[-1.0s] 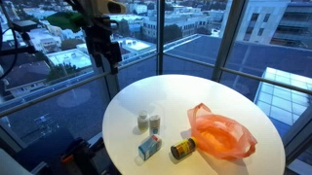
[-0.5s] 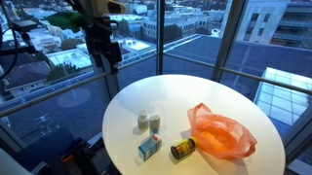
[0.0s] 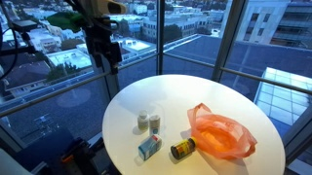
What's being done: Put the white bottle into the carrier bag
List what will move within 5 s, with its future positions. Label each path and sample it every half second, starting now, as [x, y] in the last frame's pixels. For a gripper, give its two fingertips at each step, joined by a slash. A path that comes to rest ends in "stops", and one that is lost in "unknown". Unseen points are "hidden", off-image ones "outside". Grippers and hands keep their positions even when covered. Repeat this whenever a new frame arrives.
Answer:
white bottle with blue logo: [155, 125] [155, 125] [155, 125] [155, 125] [155, 125] [155, 125] [155, 125] [155, 125] [155, 125] [157, 126] [172, 119]
gripper: [114, 75]/[100, 68] [118, 79]/[105, 71] [130, 81]/[117, 72] [149, 88]/[136, 78] [154, 97]/[142, 86] [156, 98]/[144, 87] [161, 113]/[150, 101] [159, 124]/[149, 112] [160, 127]/[152, 117] [159, 126]/[155, 122] [173, 117]/[169, 112]

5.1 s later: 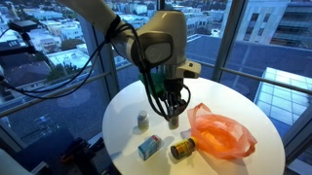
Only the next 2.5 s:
white bottle with blue logo: [174, 118] [191, 114] [207, 116] [216, 124] [225, 133] [231, 139]
orange plastic carrier bag: [220, 133] [220, 133] [221, 133] [223, 135] [226, 136] [227, 137]
gripper: [175, 116]/[171, 111] [194, 111]/[189, 106] [209, 114]/[205, 108] [219, 123]/[215, 117] [222, 126]/[212, 110] [208, 116]/[196, 100]

